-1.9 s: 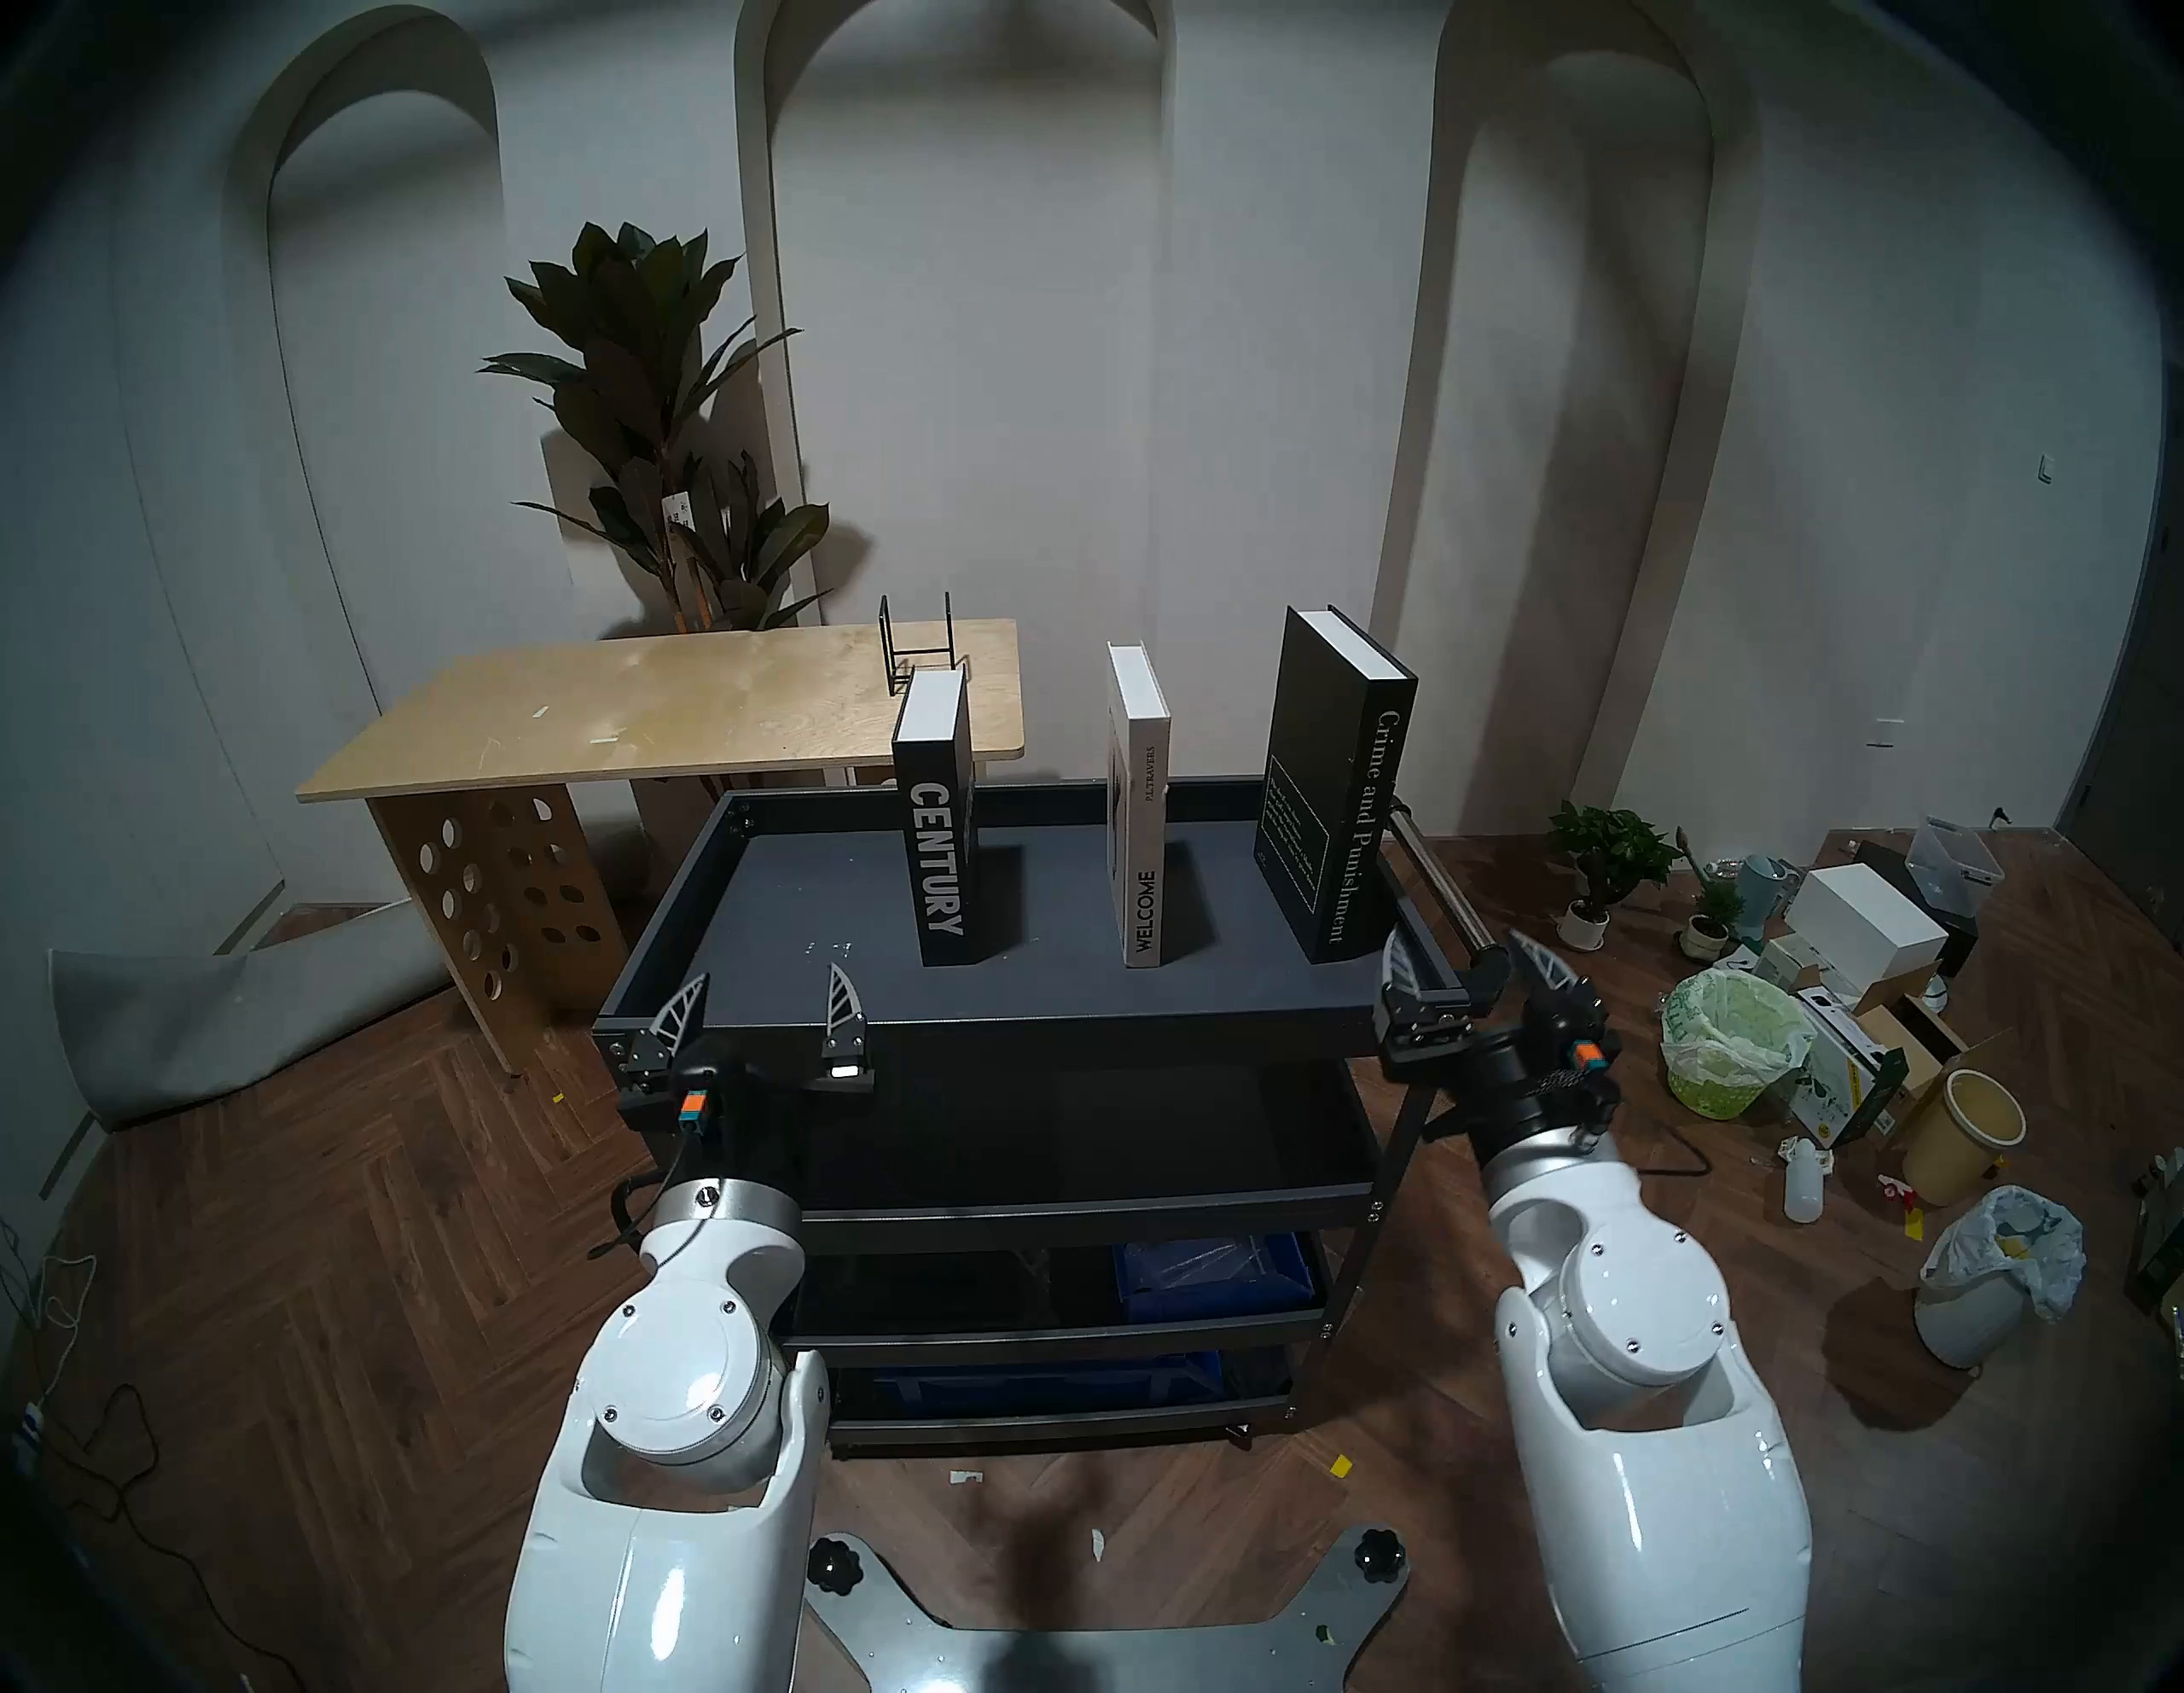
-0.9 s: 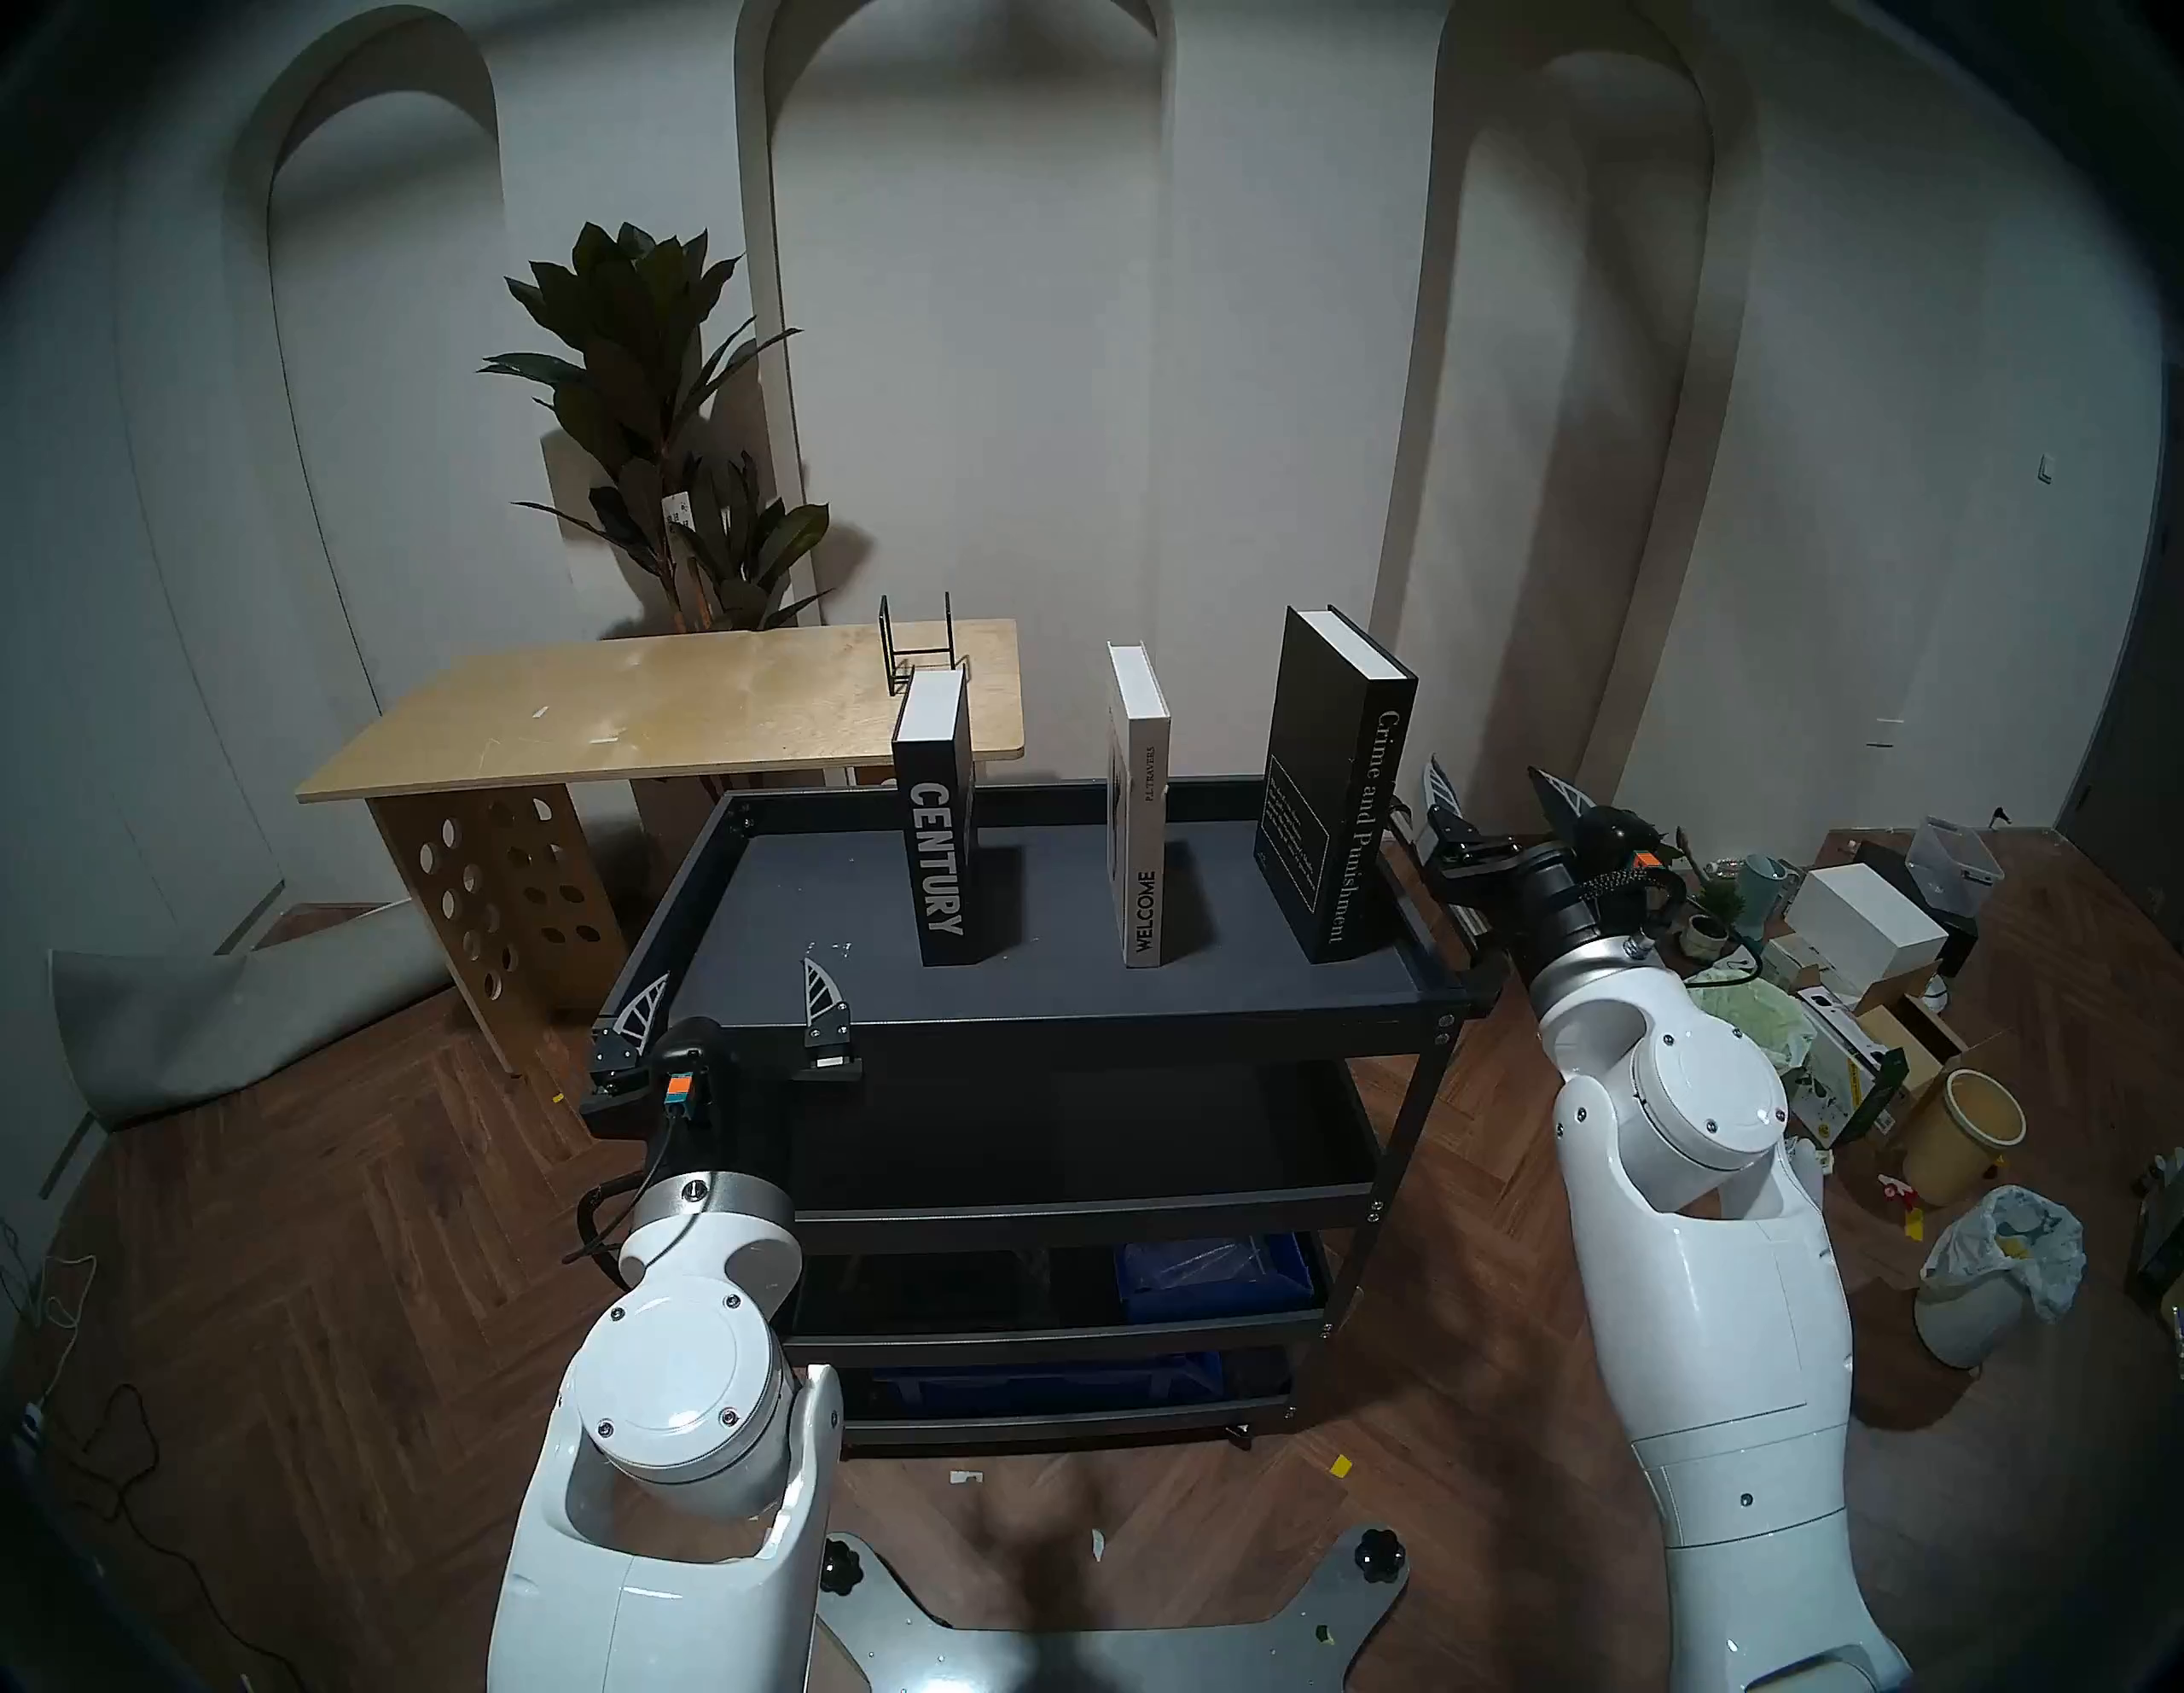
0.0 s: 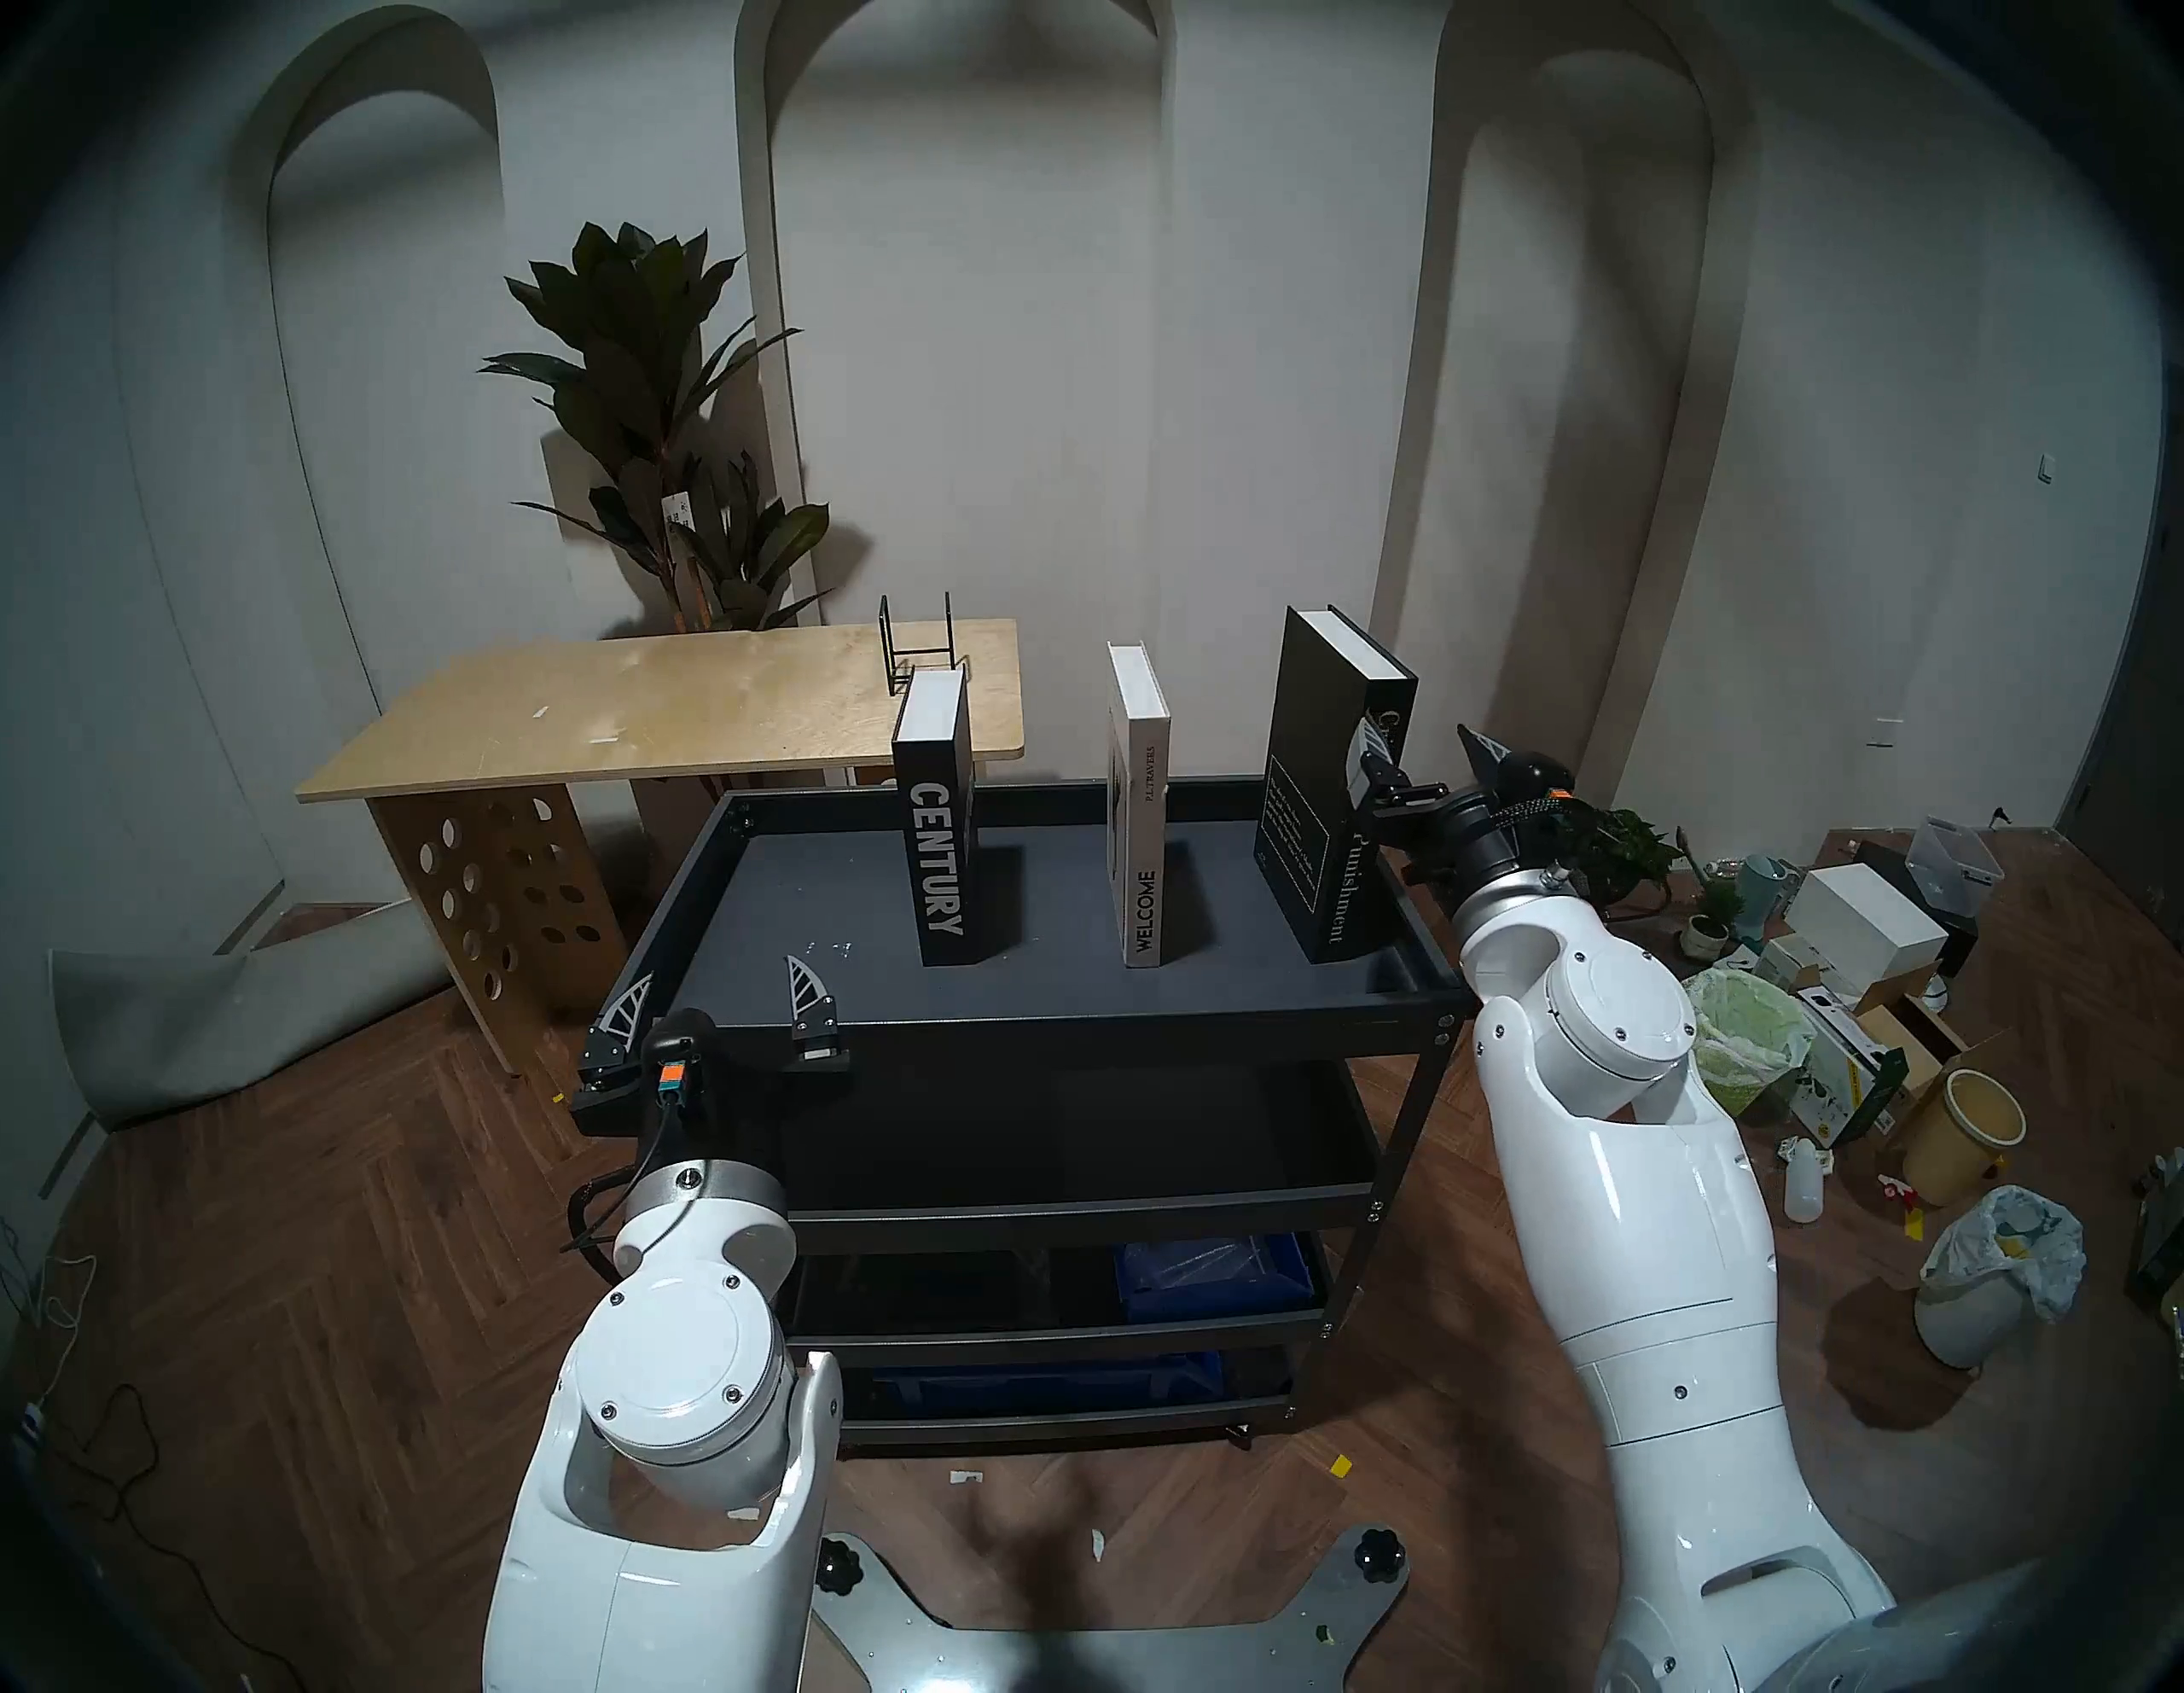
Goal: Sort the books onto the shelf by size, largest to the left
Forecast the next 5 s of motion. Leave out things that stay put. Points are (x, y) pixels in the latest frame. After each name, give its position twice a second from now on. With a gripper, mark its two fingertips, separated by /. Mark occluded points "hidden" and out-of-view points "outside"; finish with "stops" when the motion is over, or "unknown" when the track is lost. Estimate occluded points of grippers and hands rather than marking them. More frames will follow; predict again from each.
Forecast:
large black Crime and Punishment book: (1334, 782) (1342, 765) (1358, 728) (1374, 692) (1387, 561) (1306, 331) (1051, 315) (936, 434) (846, 568) (756, 702) (774, 747)
robot's left gripper: (651, 981)/(778, 965) (634, 986)/(760, 968) (630, 991)/(757, 973) (638, 993)/(764, 976) (636, 990)/(762, 972) (611, 992)/(737, 973) (476, 997)/(606, 970) (309, 1040)/(434, 1003) (257, 1089)/(370, 1048) (245, 1126)/(351, 1085) (252, 1159)/(354, 1121)
robot's right gripper: (1442, 726)/(1349, 720) (1407, 725)/(1315, 719) (1385, 708)/(1300, 701) (1398, 677)/(1363, 672) (1443, 490)/(1404, 481) (1421, 226)/(1376, 207) (1124, 155)/(1073, 137) (885, 298)/(835, 288) (732, 416)/(682, 419) (716, 586)/(672, 596) (757, 642)/(716, 650)

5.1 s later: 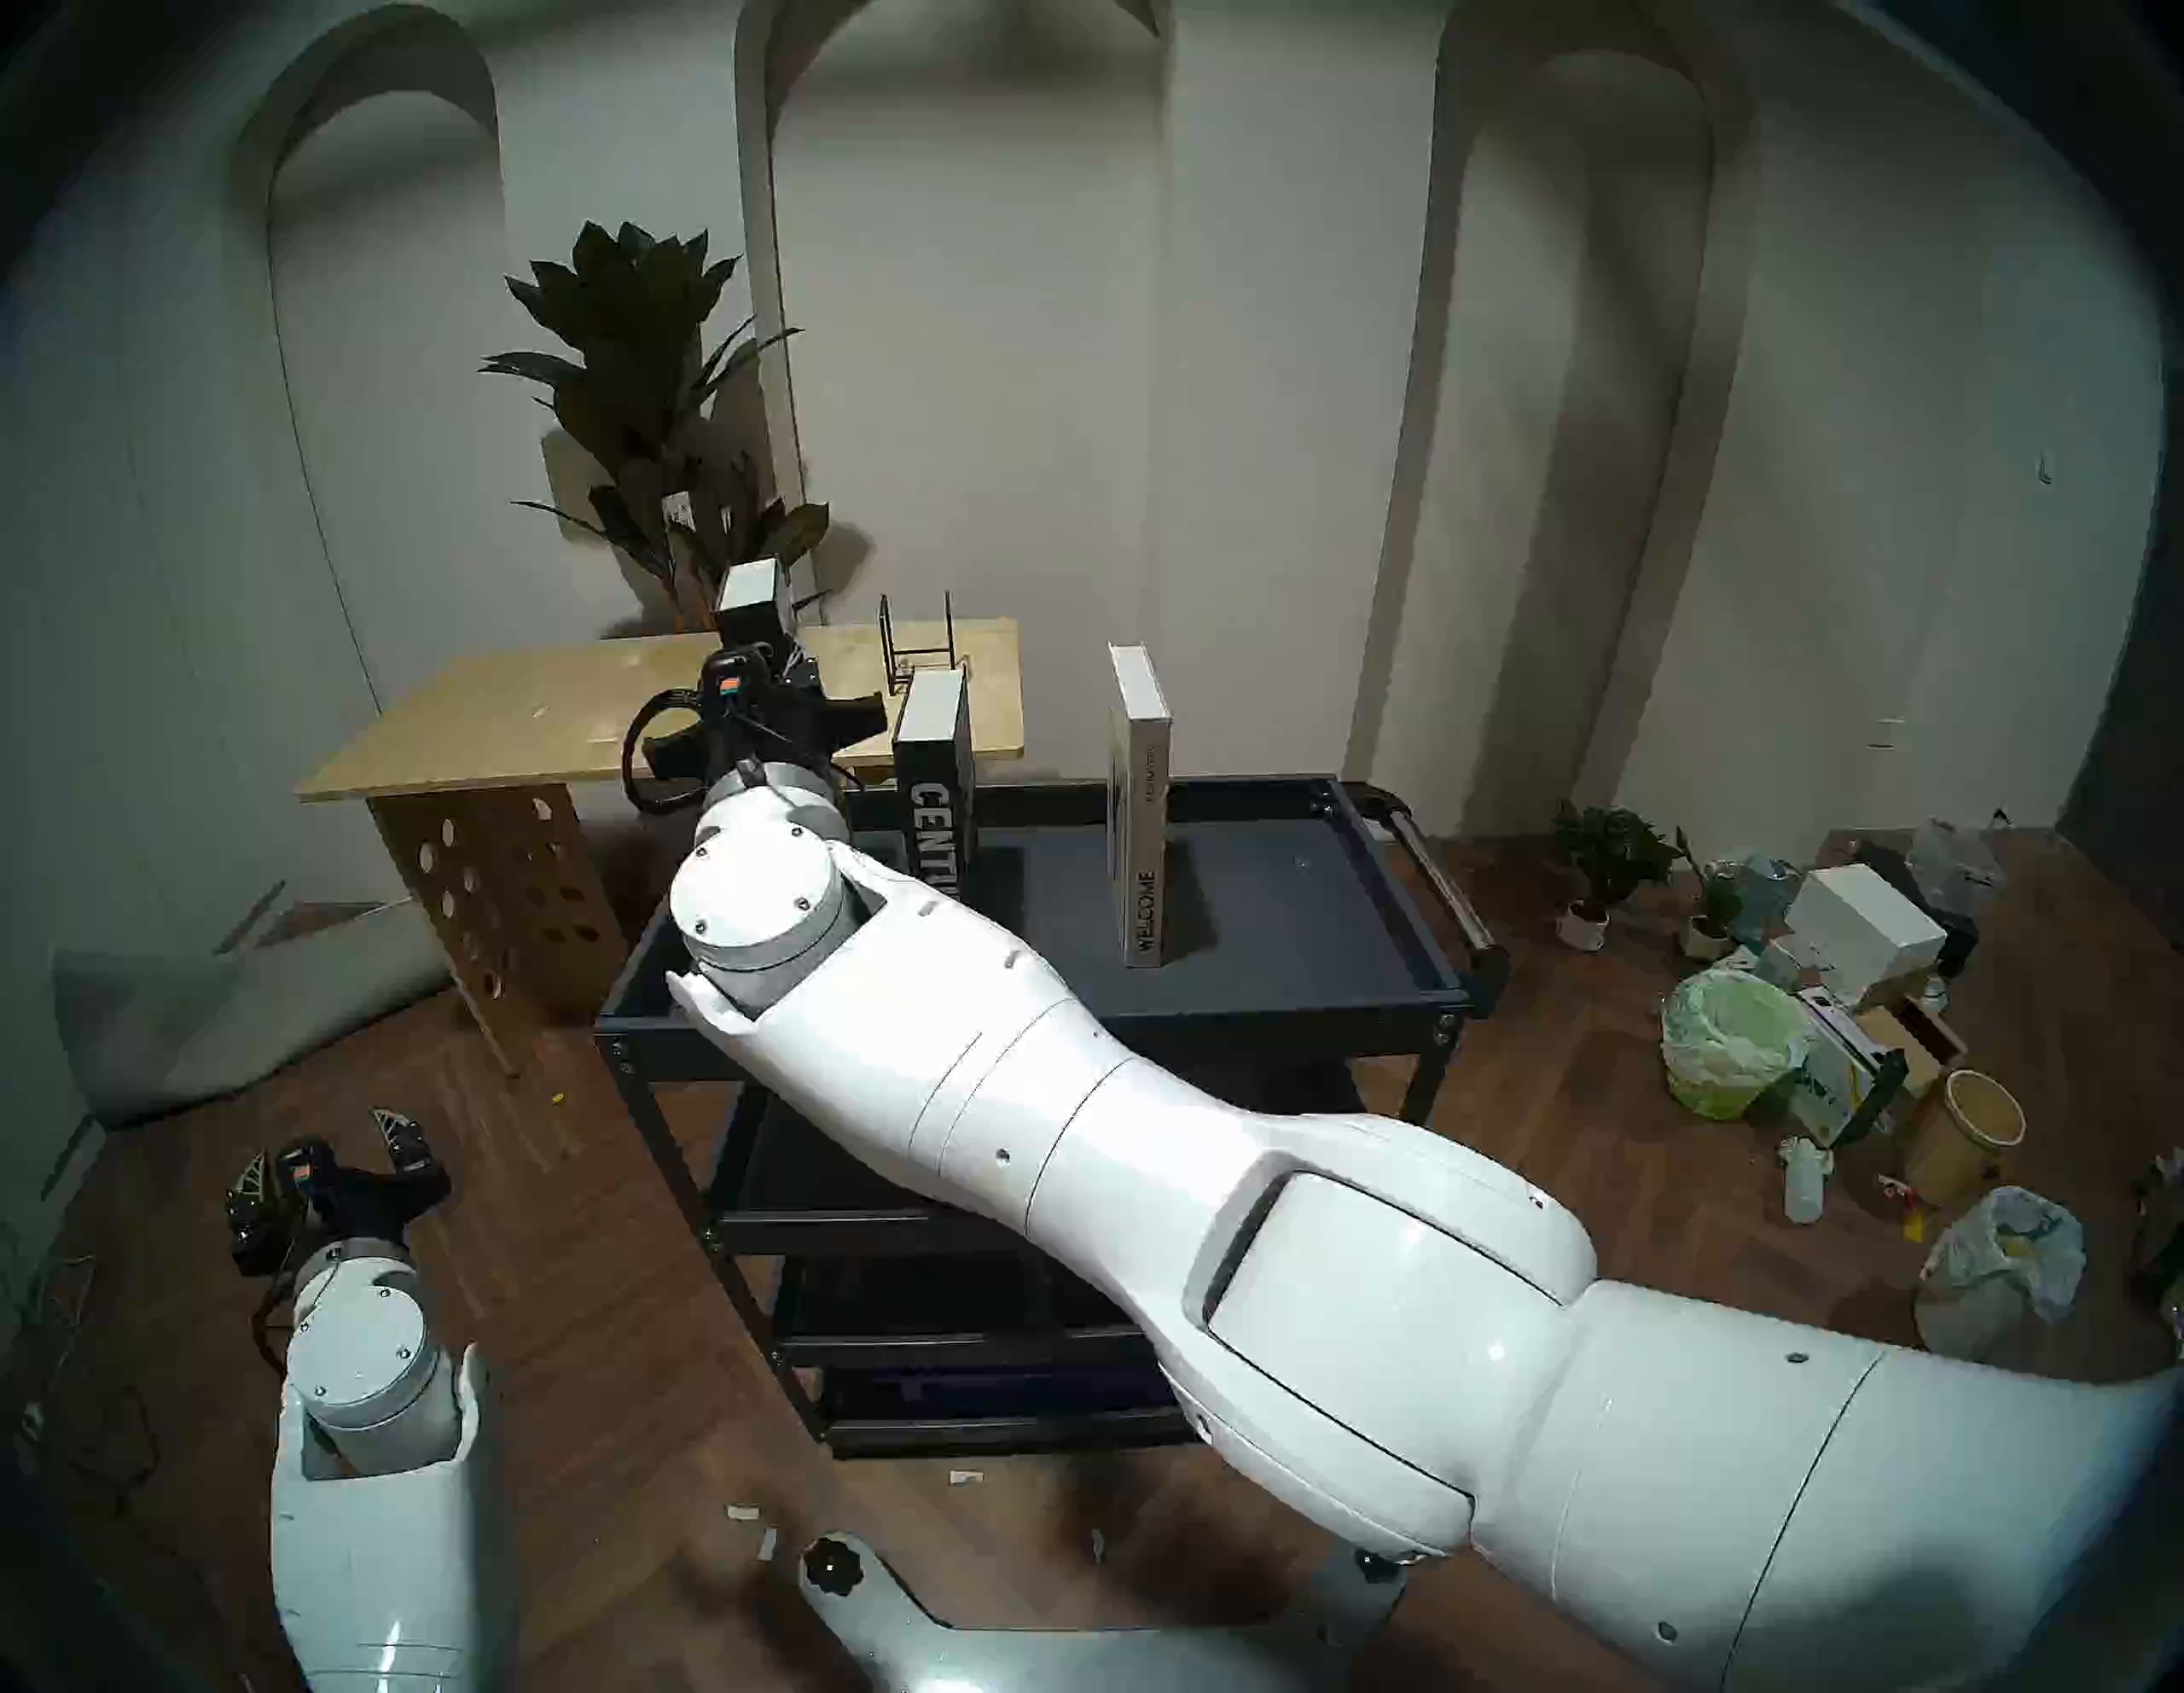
large black Crime and Punishment book: (778, 751) (812, 768) (816, 778) (820, 788) stops
robot's left gripper: (252, 1162)/(354, 1124) (264, 1177)/(365, 1142) (294, 1187)/(397, 1155) (314, 1197)/(417, 1167) (320, 1199)/(422, 1170) (321, 1199)/(423, 1171) (325, 1191)/(426, 1163) (330, 1169)/(433, 1141) (343, 1095)/(451, 1069) (351, 925)/(472, 907) (399, 762)/(536, 757)
robot's right gripper: (761, 643)/(720, 650) (796, 663)/(756, 667) (824, 698)/(784, 701) (813, 715)/(776, 718) (805, 722)/(763, 726) (810, 733)/(750, 740) (824, 718)/(718, 730) (810, 644)/(699, 652) (805, 513)/(683, 509) (979, 345)/(857, 325) (1293, 346)/(1188, 325)

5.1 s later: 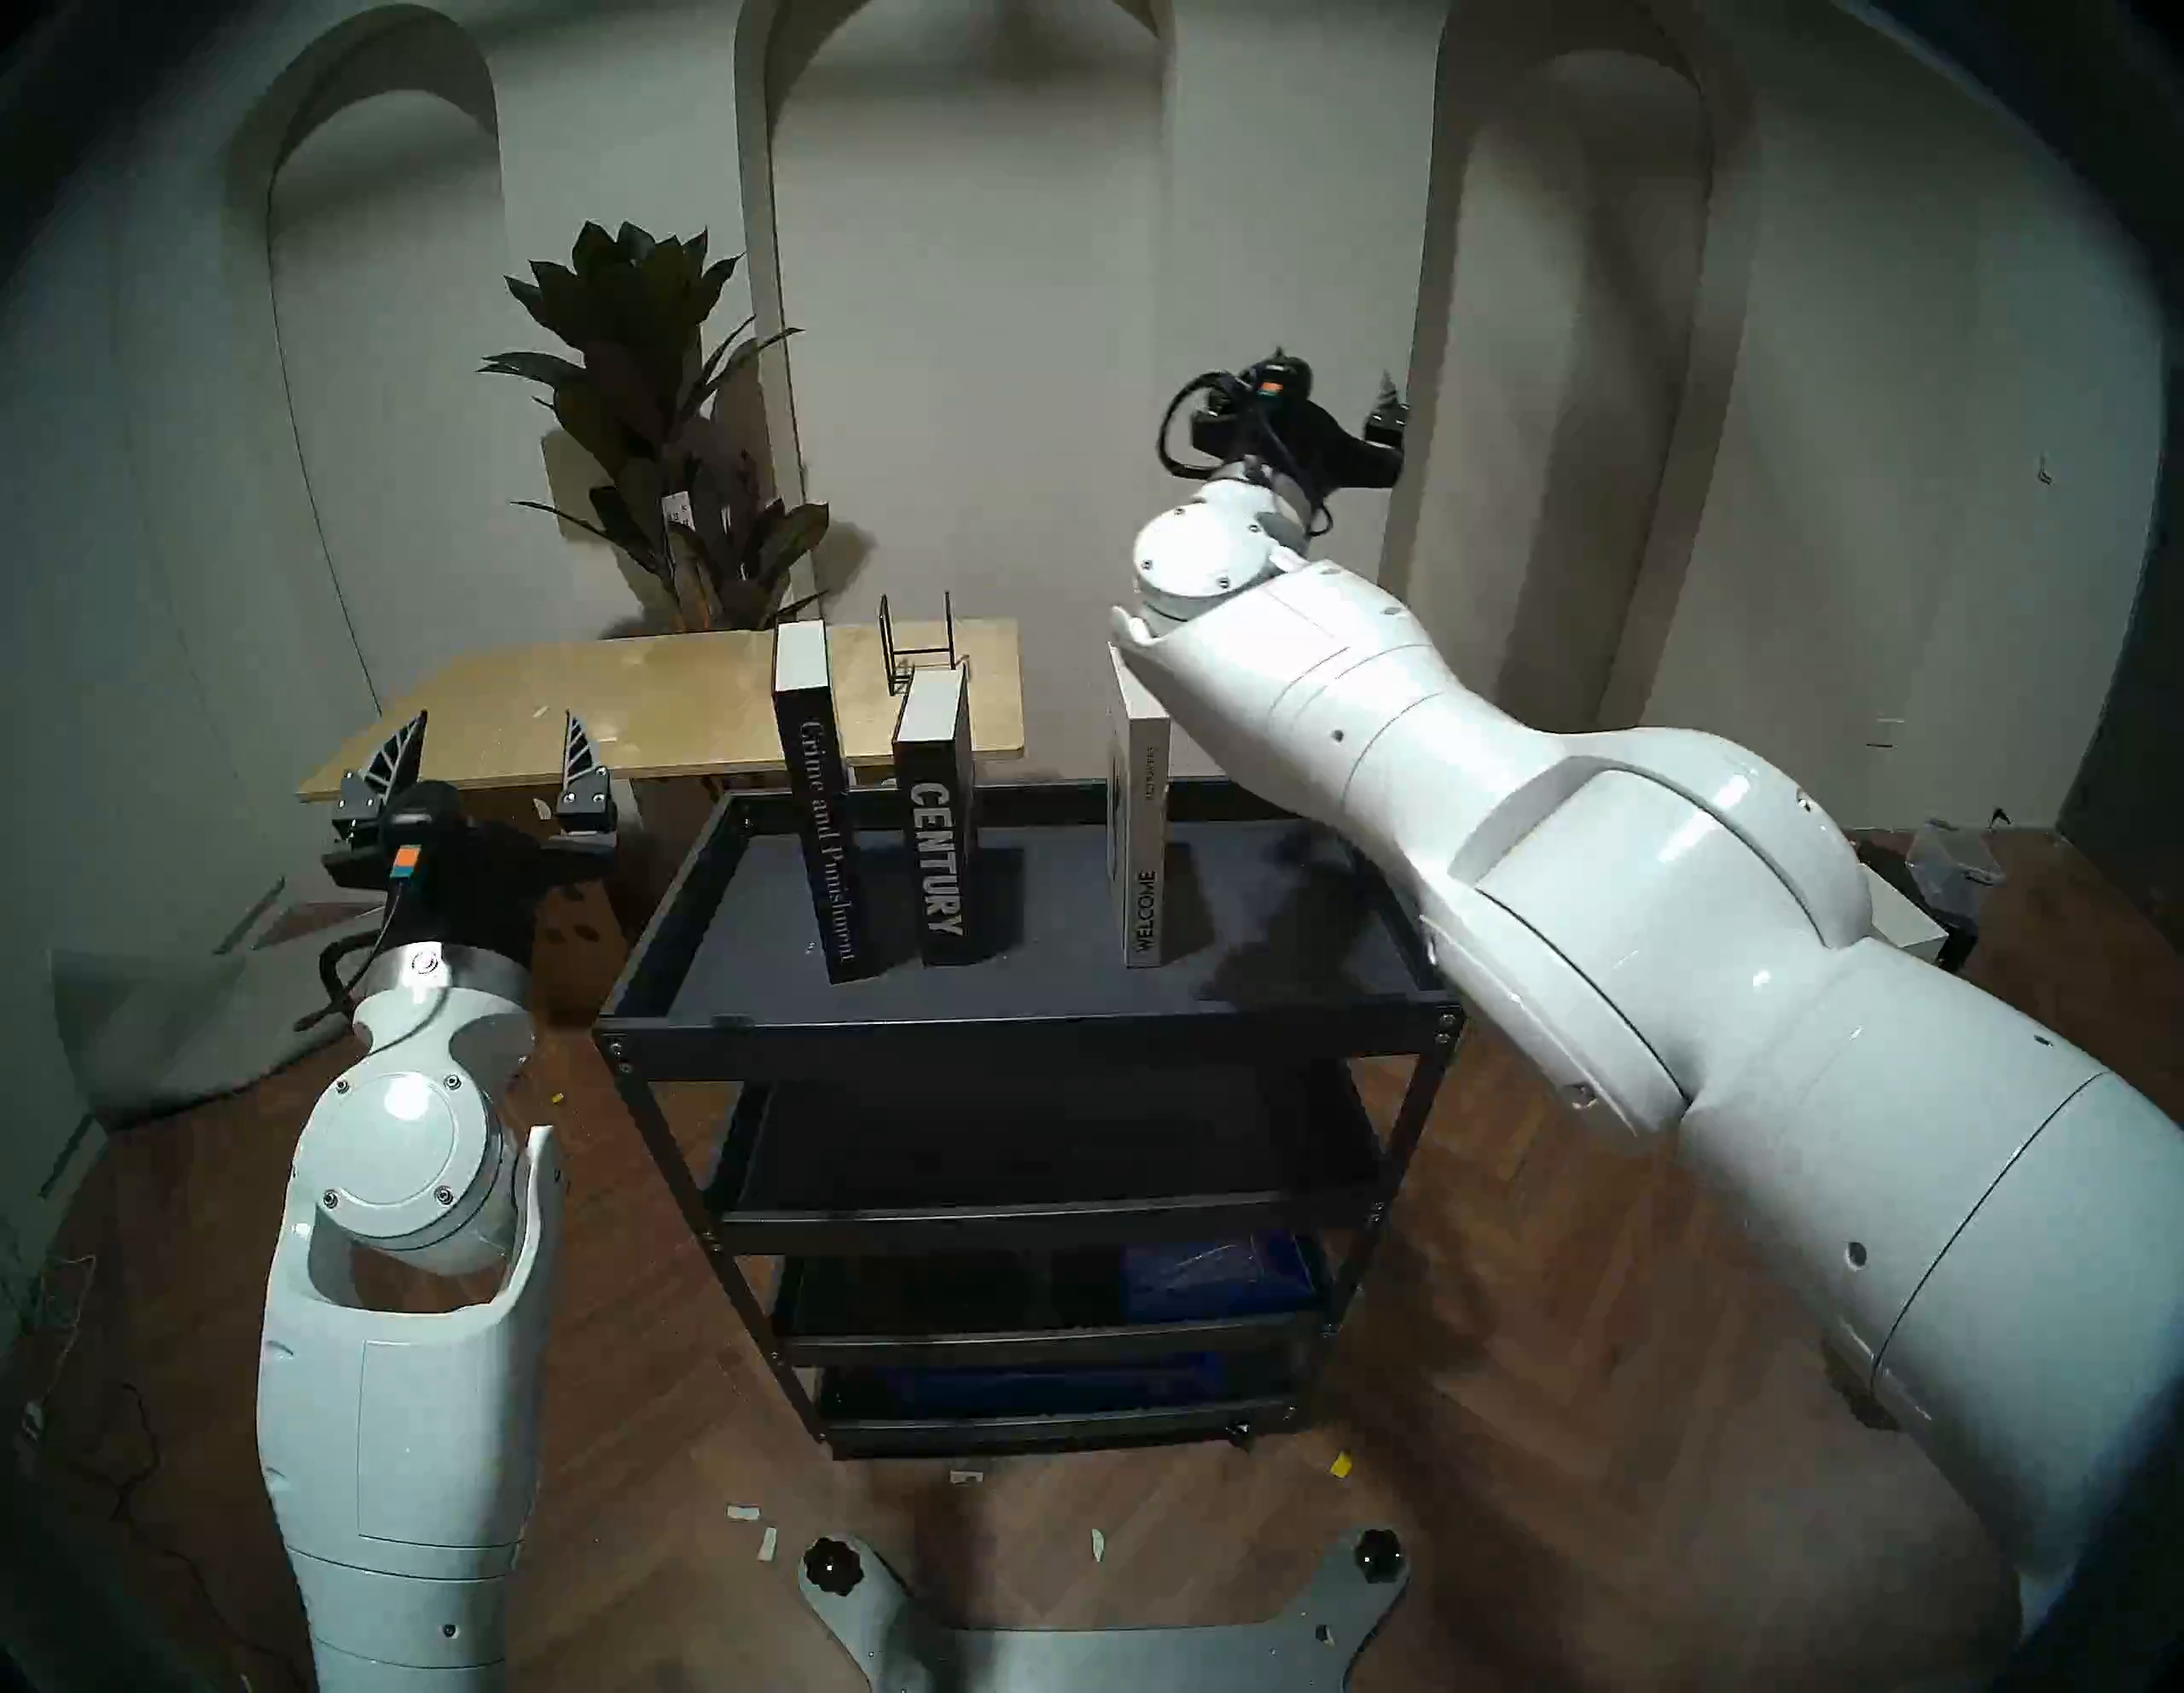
robot's left gripper: (411, 726)/(552, 725) (543, 565)/(705, 583) (815, 559)/(978, 599) (987, 640)/(1135, 692) (1038, 699)/(1171, 751) (1031, 725)/(1154, 772) (1027, 763)/(1144, 806) (1006, 782)/(1121, 820) (995, 806)/(1105, 840) (960, 797)/(1069, 827) (917, 795)/(1023, 821)
robot's right gripper: (1355, 368)/(1254, 348) (1597, 494)/(1504, 484) (1714, 562)/(1623, 555) (1704, 587)/(1613, 581) (1664, 635)/(1576, 628) (1619, 593)/(1532, 589) (1569, 645)/(1487, 642) (1499, 675)/(1424, 675) (1474, 664)/(1405, 668) (1484, 666)/(1422, 674) (1523, 677)/(1467, 689)

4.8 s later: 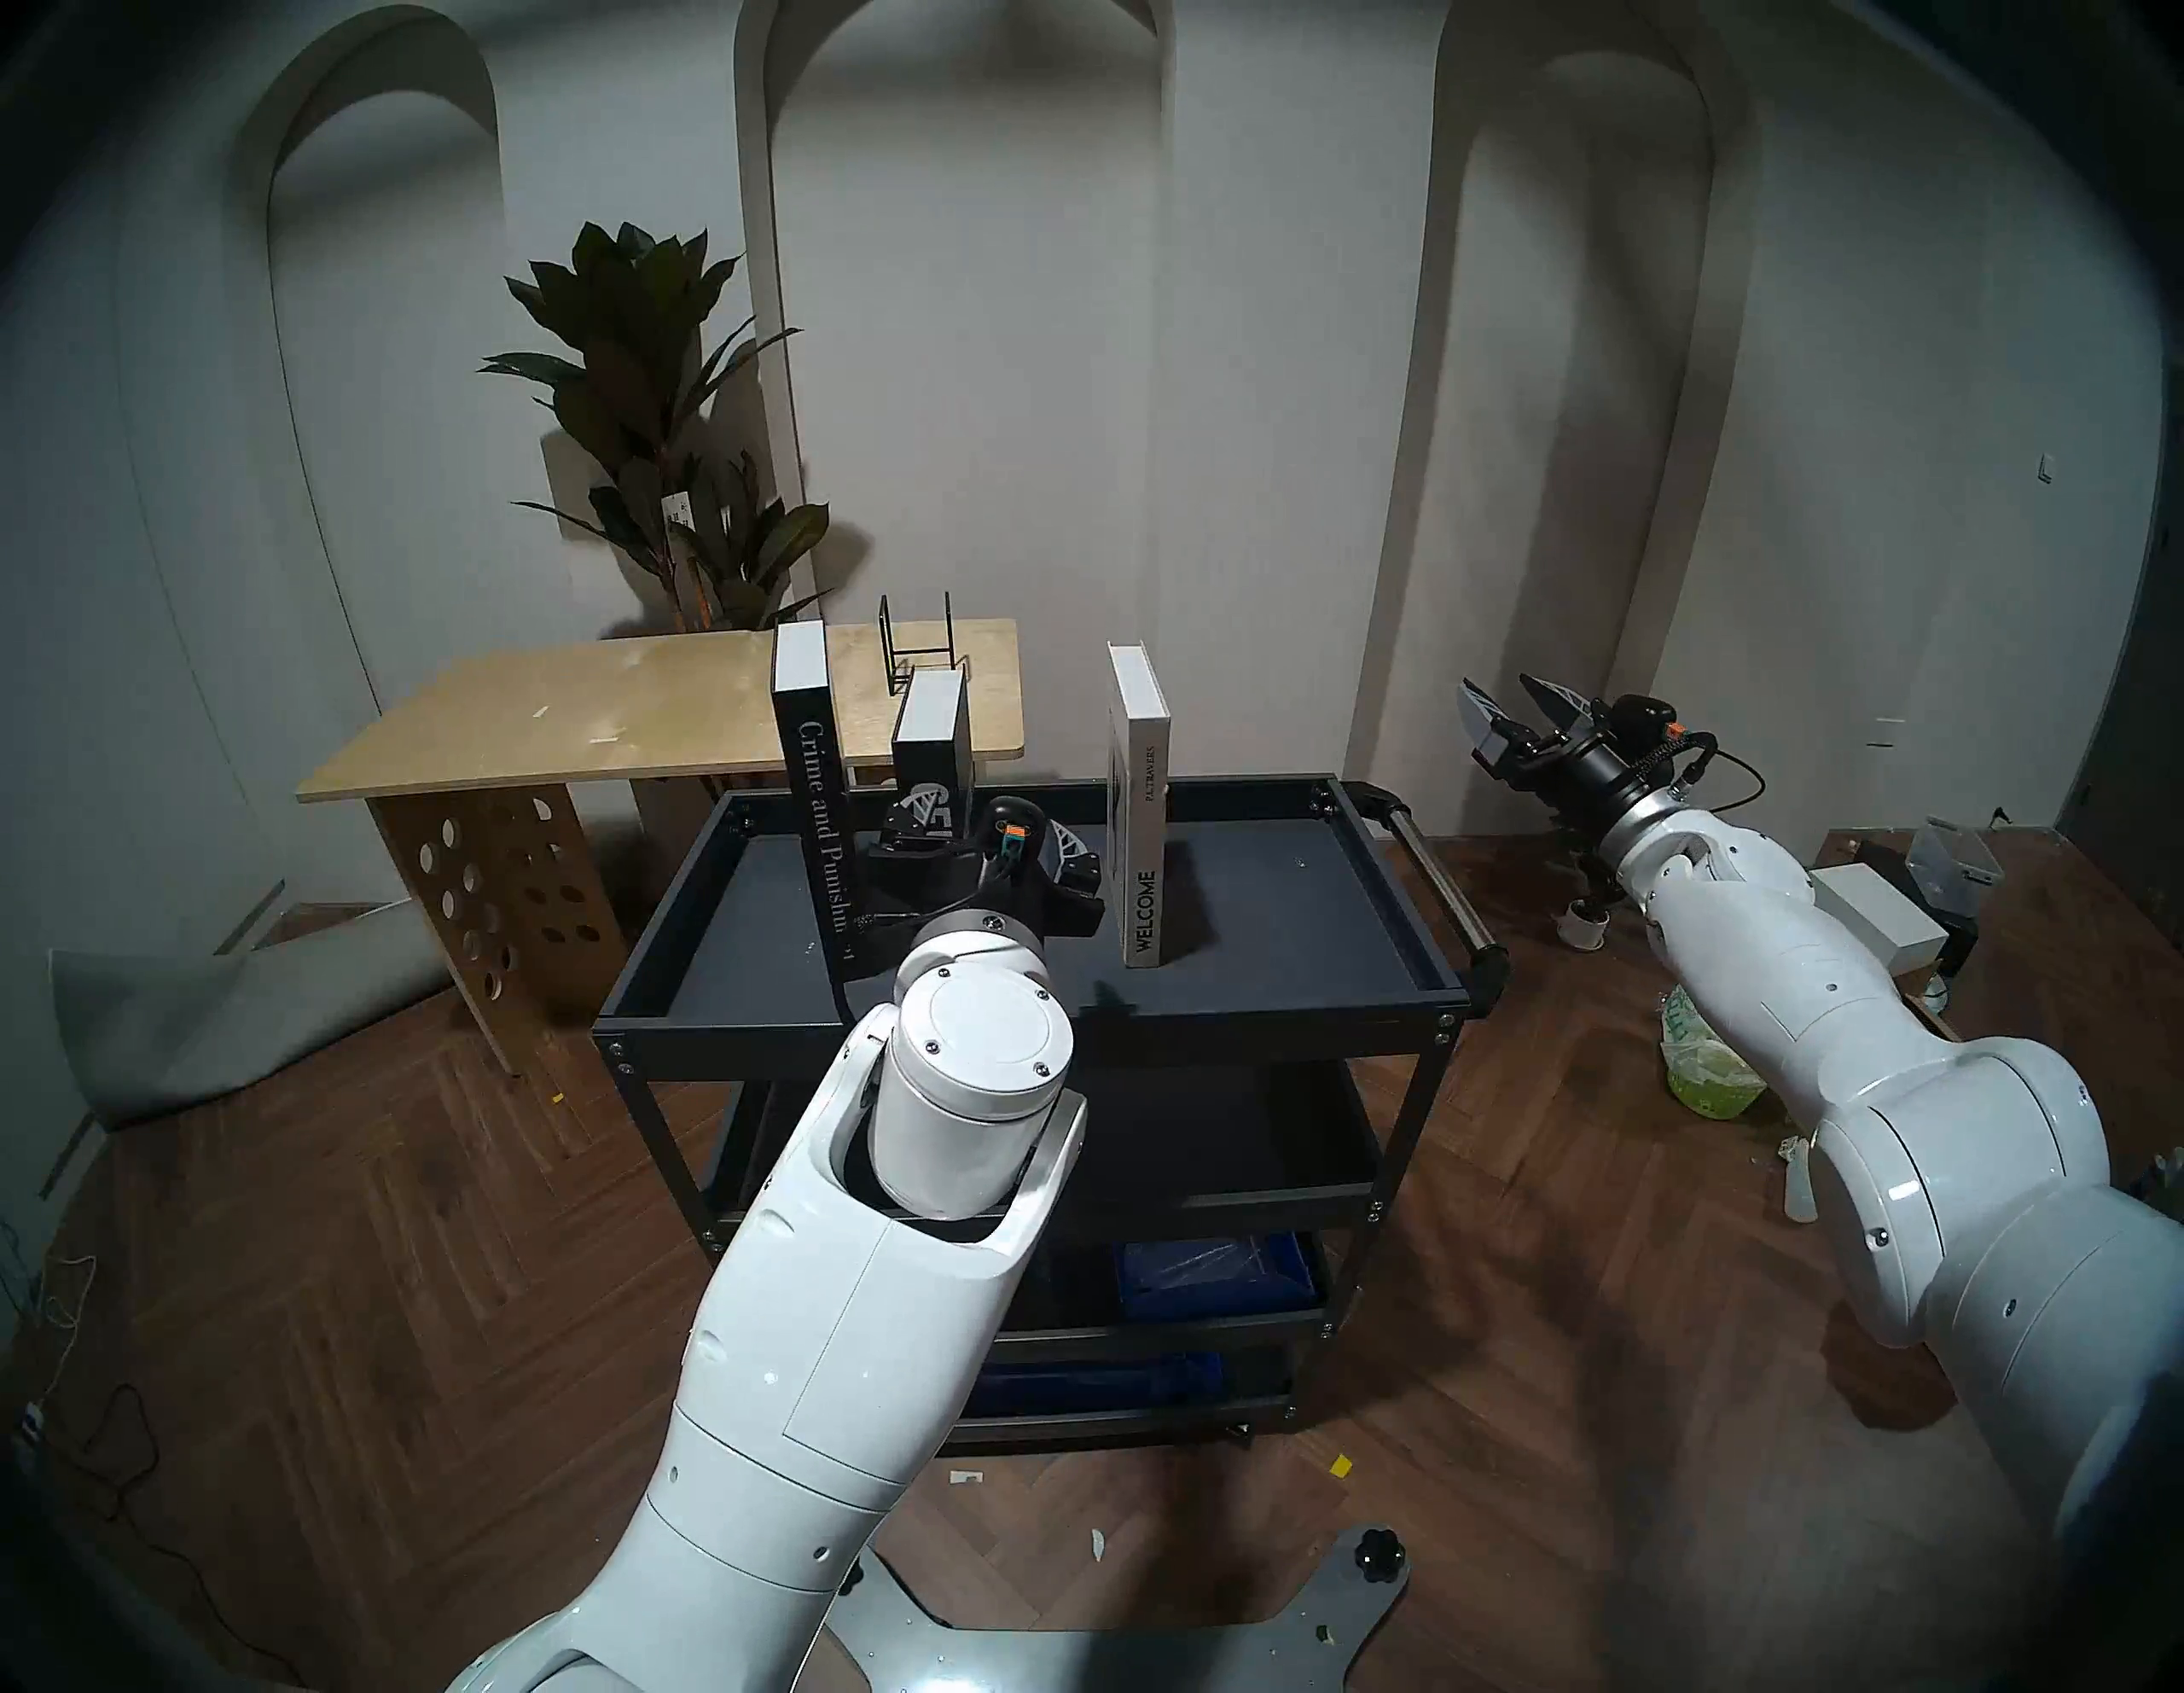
black CENTURY book: (938, 812) (938, 812) (938, 812) (938, 812) (938, 812) (936, 812) (944, 758) (977, 591) (1124, 425) (1293, 442) (1349, 620)
robot's left gripper: (930, 796)/(1038, 823) (905, 797)/(1010, 820) (886, 789)/(990, 806) (883, 788)/(984, 802) (877, 786)/(976, 798) (873, 786)/(968, 797) (895, 755)/(939, 759) (928, 577)/(978, 581) (1041, 348)/(1102, 358) (1275, 411)/(1329, 432) (1322, 571)/(1369, 586)
robot's right gripper: (1504, 676)/(1446, 686) (1550, 670)/(1499, 685) (1562, 662)/(1524, 683) (1623, 639)/(1594, 655) (1659, 621)/(1639, 634) (1684, 626)/(1666, 630) (1702, 632)/(1681, 624) (1712, 667)/(1689, 647) (1742, 692)/(1716, 662) (1838, 639)/(1805, 602) (1893, 639)/(1858, 598)

